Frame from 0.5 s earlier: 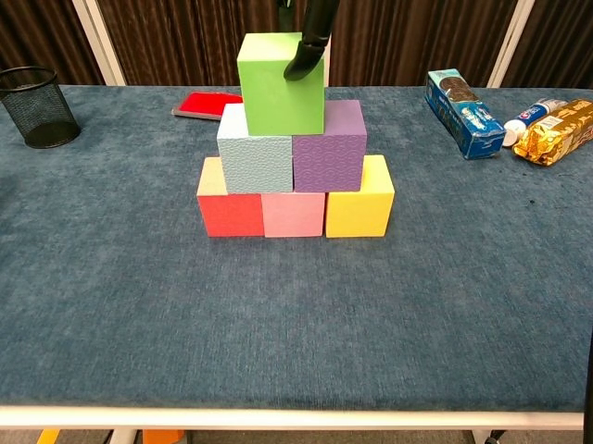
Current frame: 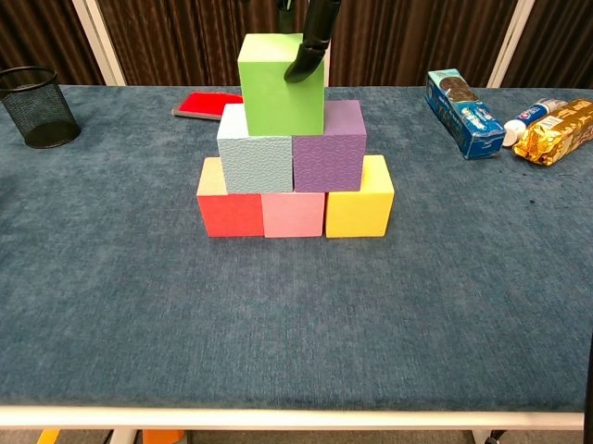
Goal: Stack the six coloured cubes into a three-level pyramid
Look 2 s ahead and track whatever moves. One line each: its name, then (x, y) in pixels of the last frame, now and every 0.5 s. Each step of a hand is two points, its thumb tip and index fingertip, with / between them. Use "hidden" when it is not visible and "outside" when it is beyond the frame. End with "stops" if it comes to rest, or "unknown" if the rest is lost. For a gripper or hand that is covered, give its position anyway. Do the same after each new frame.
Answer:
black robot hand: (289, 78)/(284, 42) (297, 91)/(277, 35) outside outside outside

